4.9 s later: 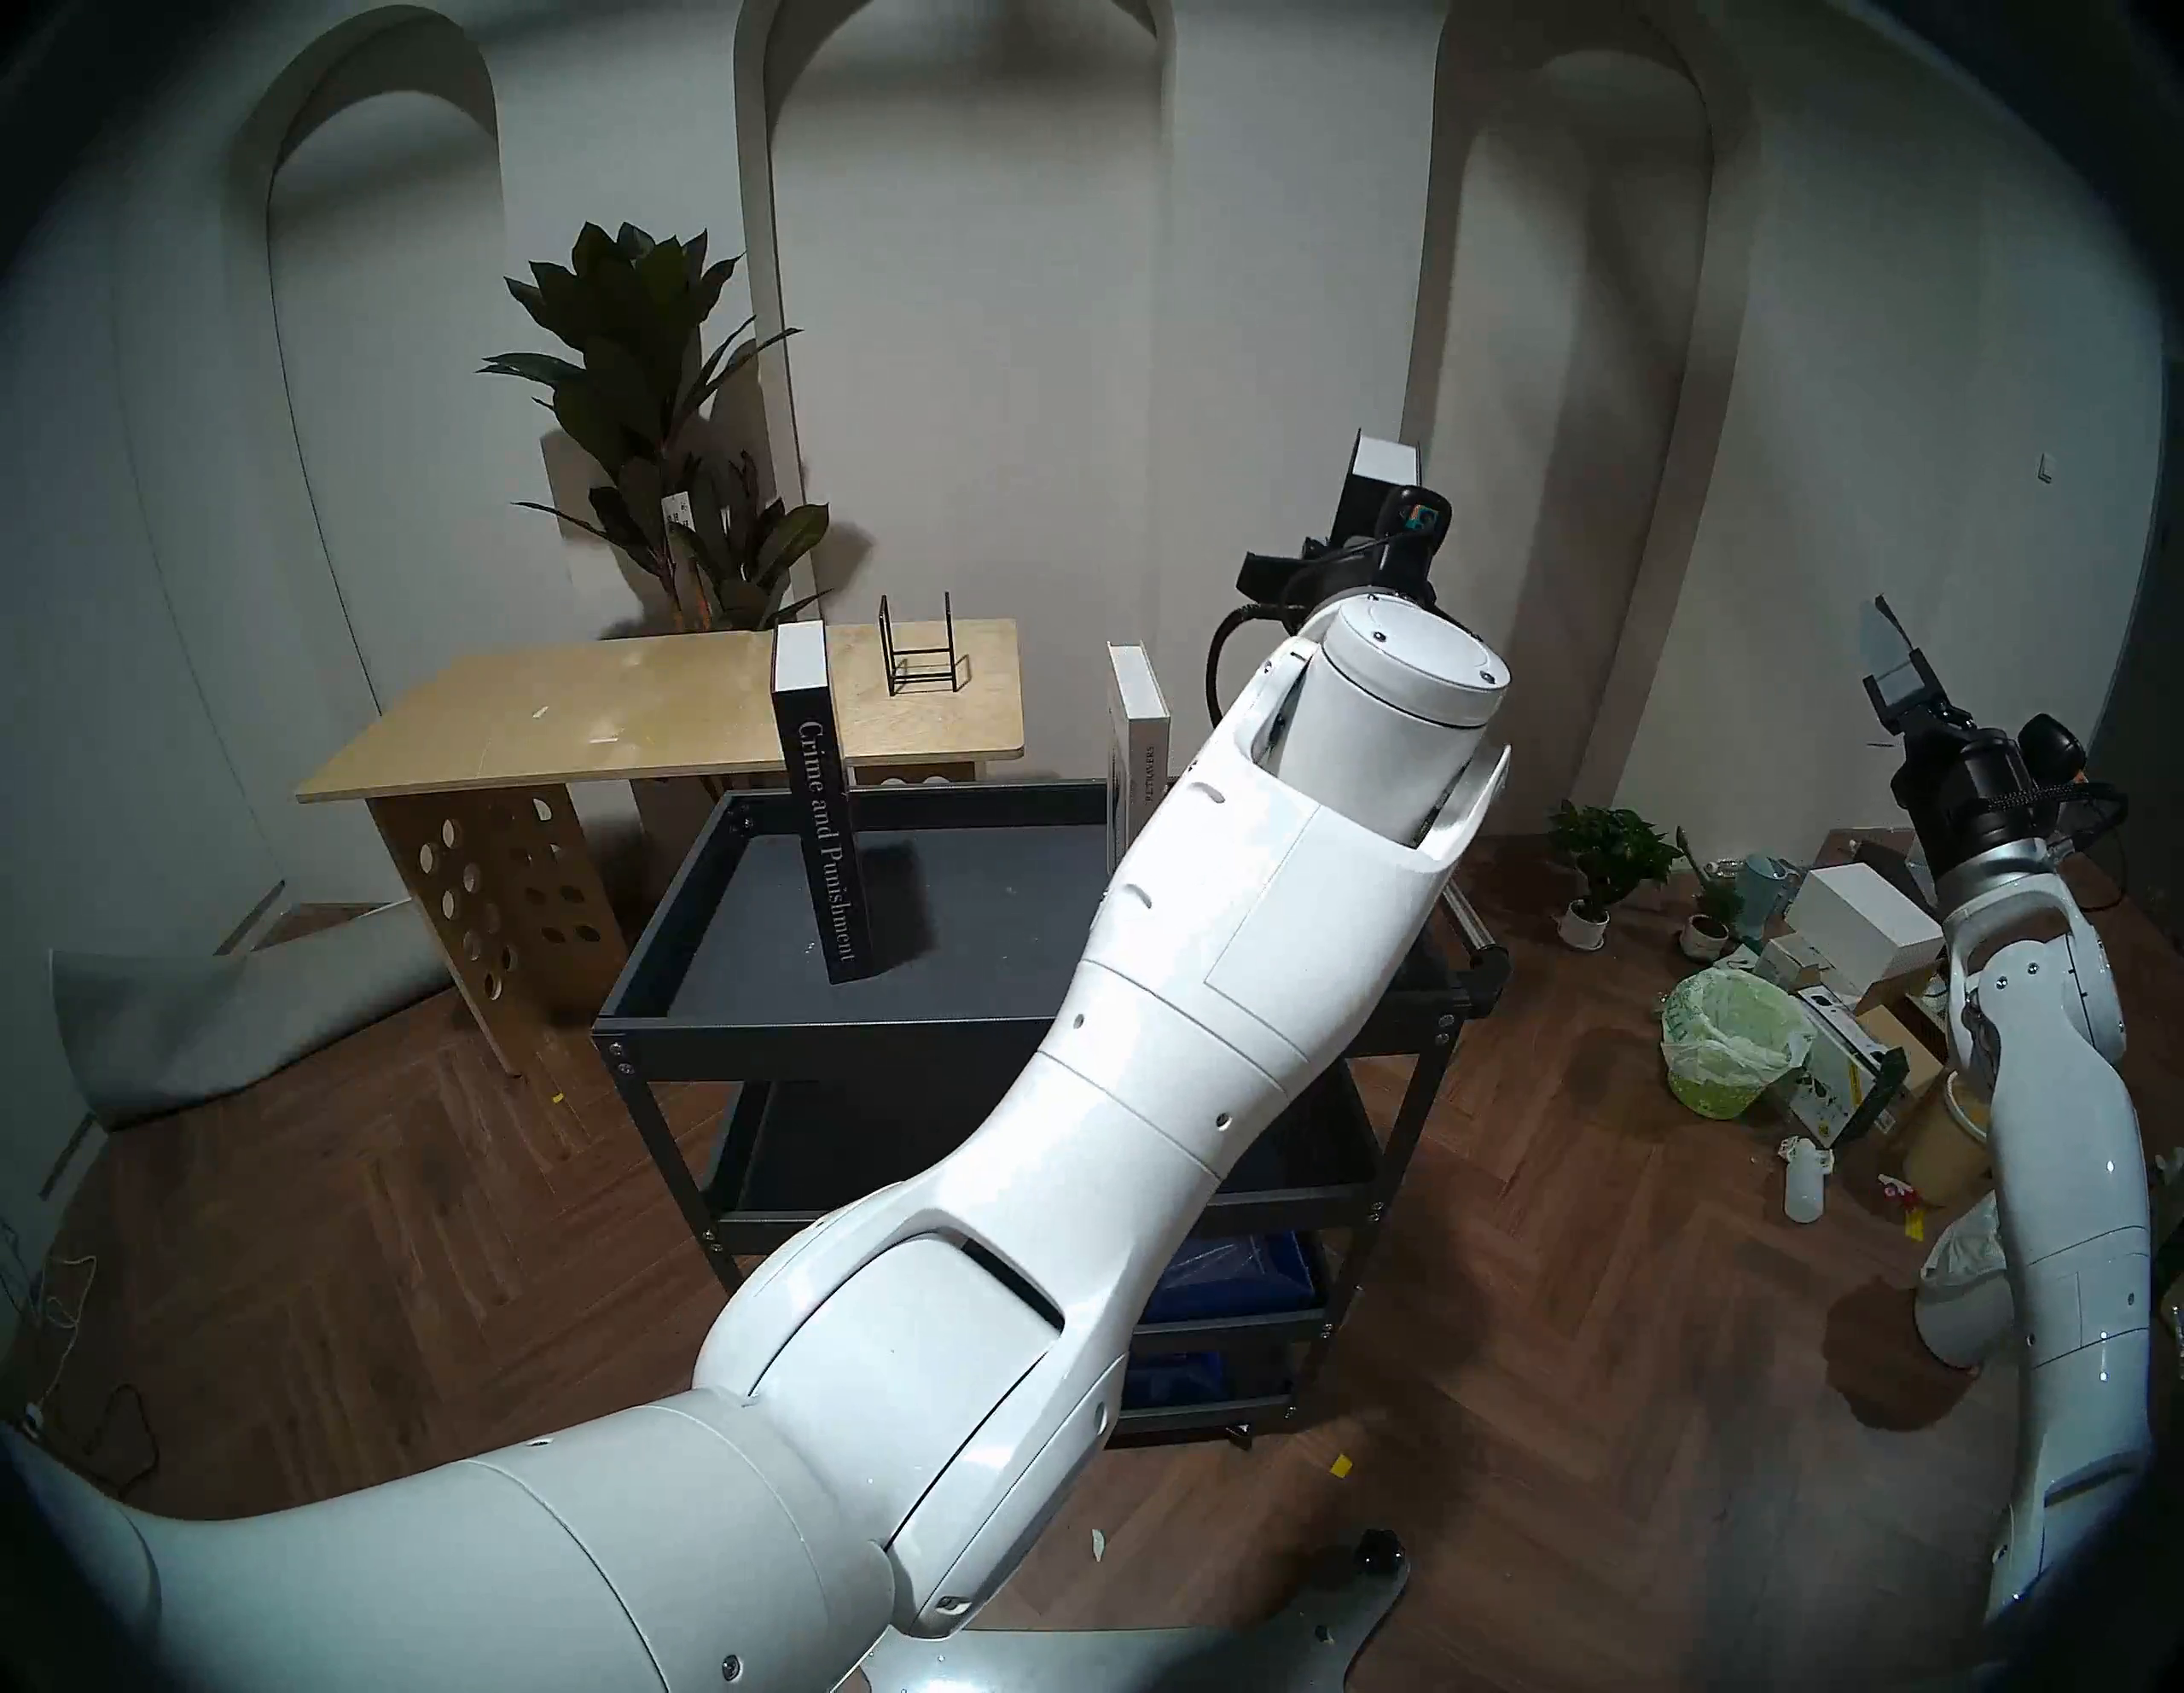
black CENTURY book: (1358, 604) (1313, 685) (1285, 743) (1280, 767) (1278, 787) stops
robot's left gripper: (1324, 547)/(1371, 564) (1282, 636)/(1326, 646) (1258, 695)/(1300, 700) (1259, 718)/(1301, 720) (1258, 756)/(1299, 758) (1259, 770)/(1304, 772) (1234, 779)/(1324, 784) (1281, 700)/(1378, 700) (1363, 578)/(1479, 569) (1227, 523)/(1345, 503) (1049, 581)/(1157, 563)
robot's right gripper: (1887, 636)/(1852, 596) (1890, 646)/(1854, 605) (1873, 643)/(1835, 601) (1865, 629)/(1826, 586) (1878, 618)/(1839, 575) (1884, 627)/(1846, 584) (1884, 629)/(1847, 586) (1861, 632)/(1822, 589) (1823, 630)/(1783, 588) (1788, 620)/(1747, 580) (1750, 616)/(1709, 577)

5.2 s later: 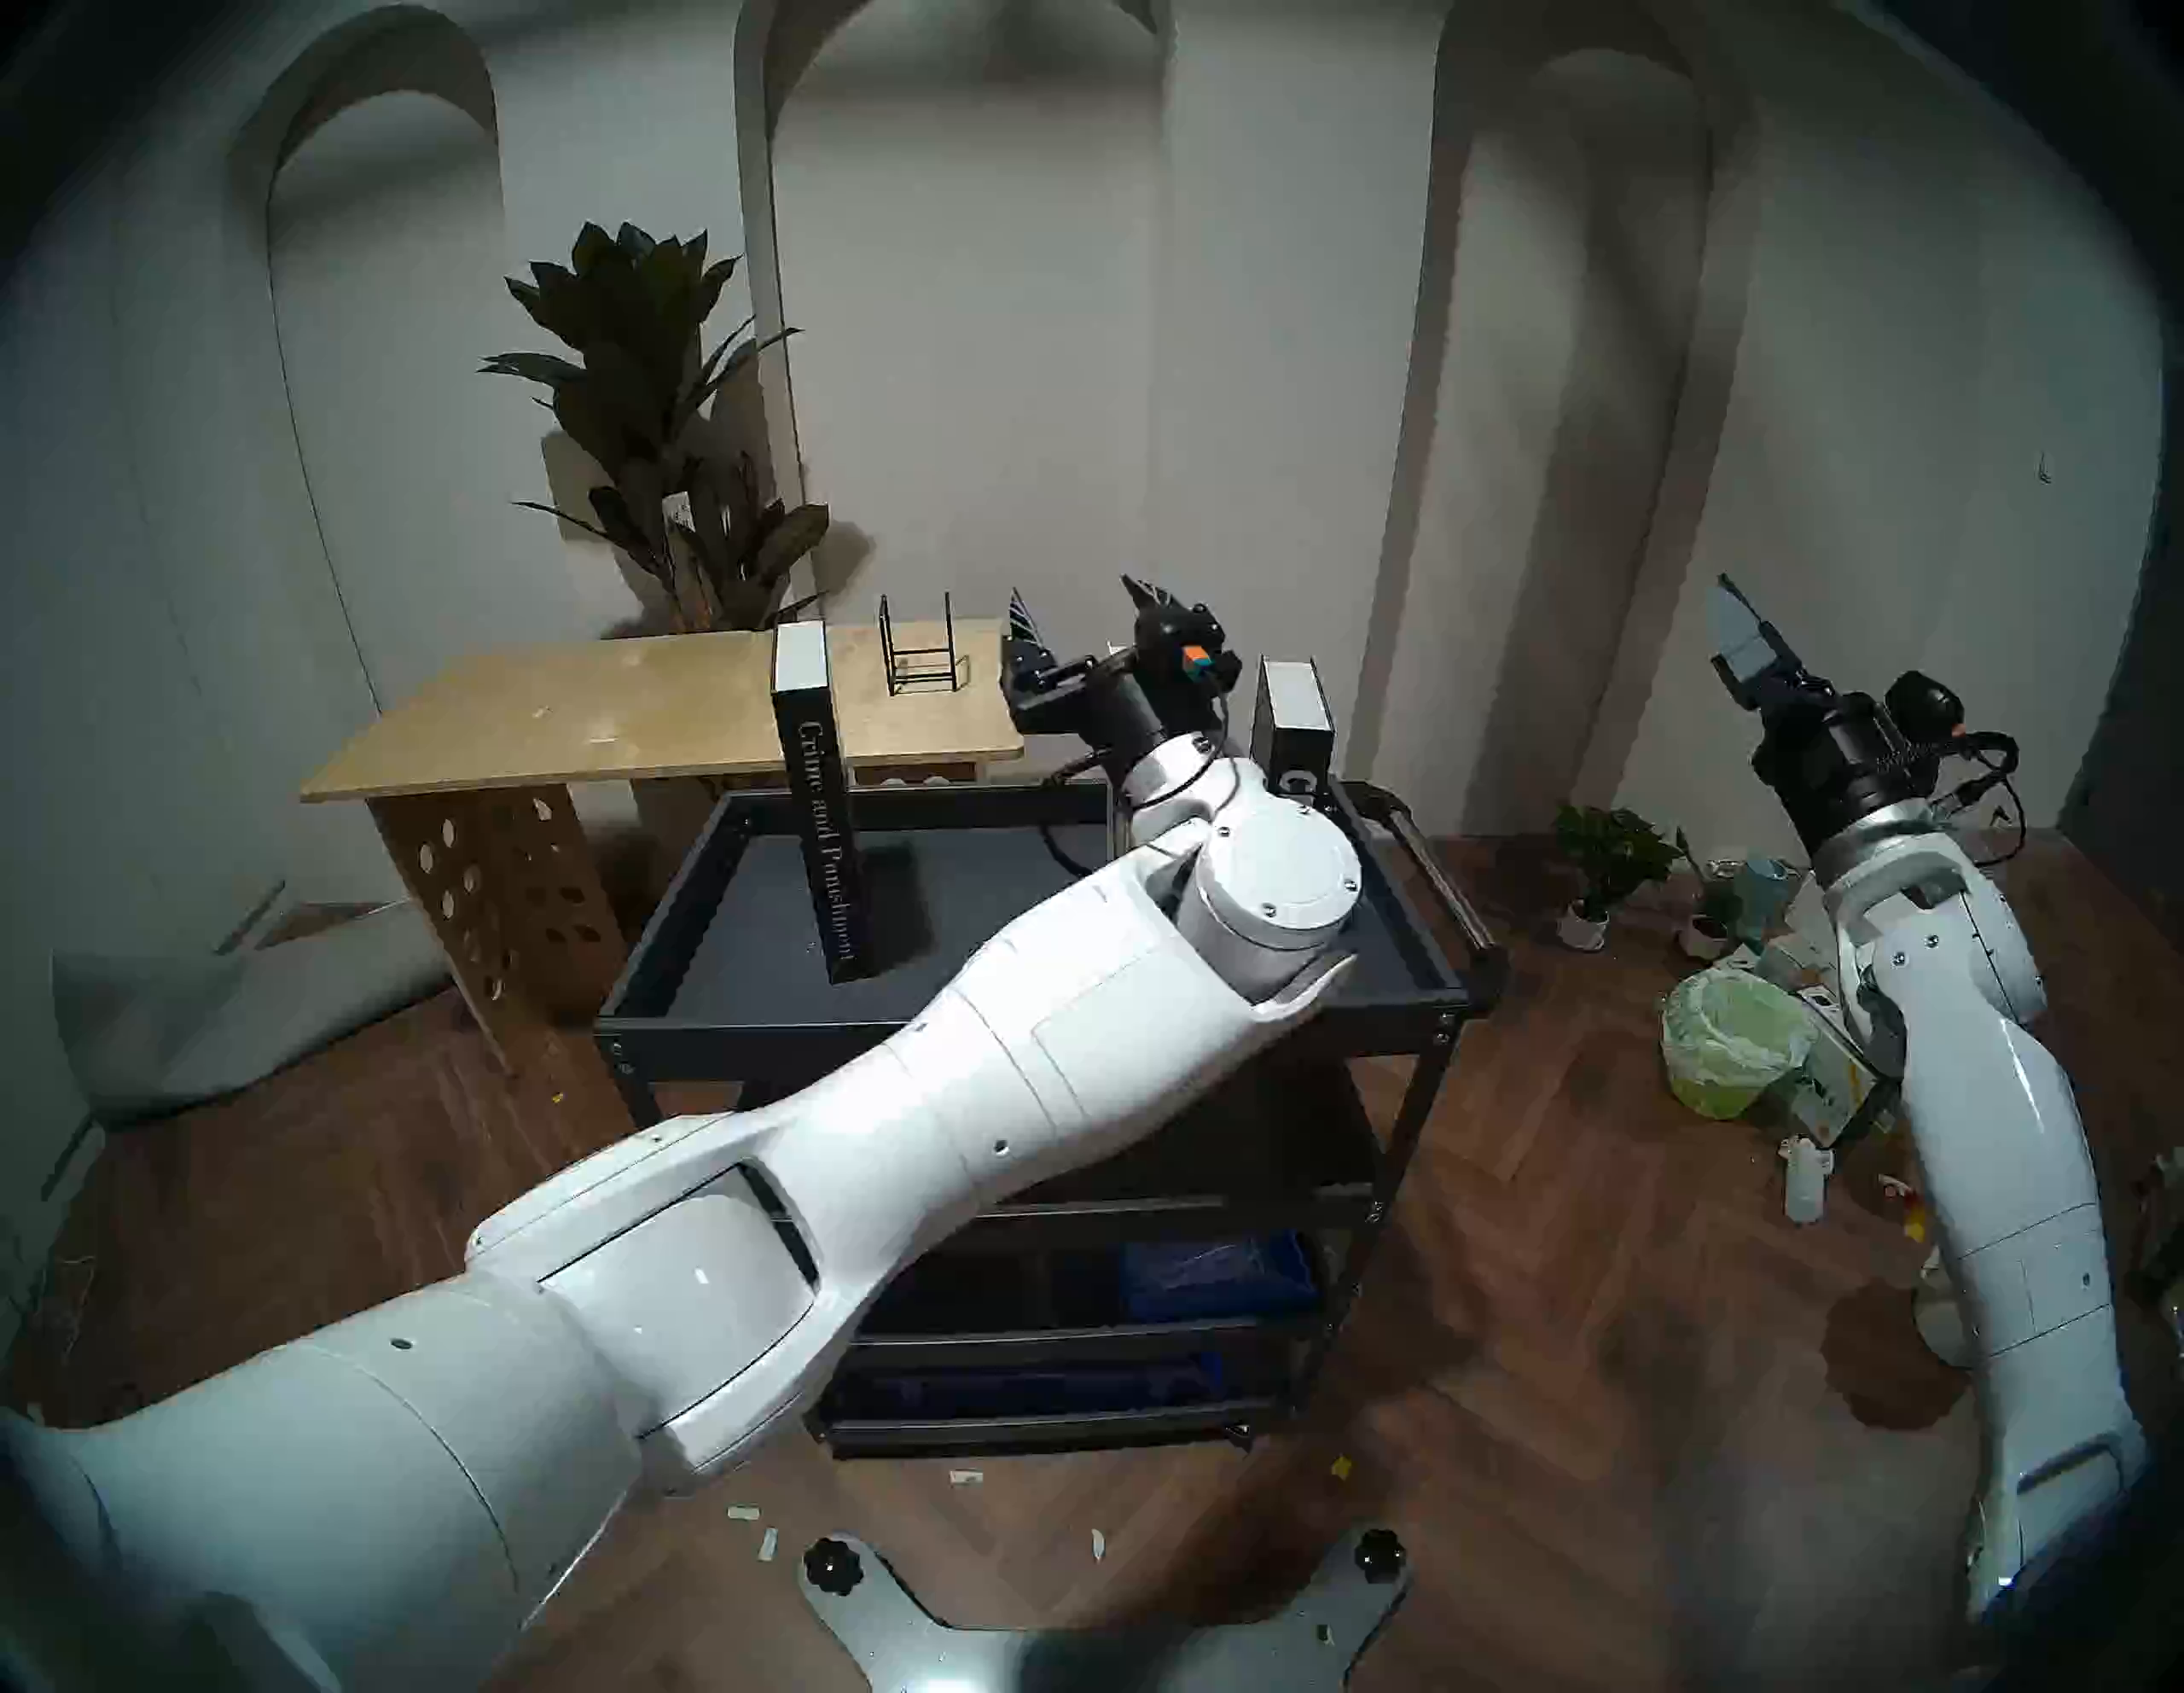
large black Crime and Punishment book: (822, 795) (822, 795) (822, 795) (822, 795) (822, 795) (822, 795) (822, 795) (825, 795) (837, 790) (863, 782) (898, 784)
robot's left gripper: (1004, 594)/(1112, 577) (952, 616)/(1064, 606) (904, 648)/(1021, 649) (848, 676)/(969, 686) (791, 701)/(913, 715) (739, 750)/(851, 760) (745, 742)/(856, 745) (742, 754)/(847, 752) (769, 739)/(863, 735) (822, 716)/(862, 715) (856, 719)/(897, 717)
robot's right gripper: (1733, 618)/(1690, 580) (1709, 623)/(1666, 585) (1706, 616)/(1662, 577) (1678, 617)/(1634, 579) (1660, 601)/(1614, 563) (1654, 580)/(1606, 542) (1672, 565)/(1623, 528) (1686, 558)/(1638, 521) (1702, 564)/(1653, 528) stops

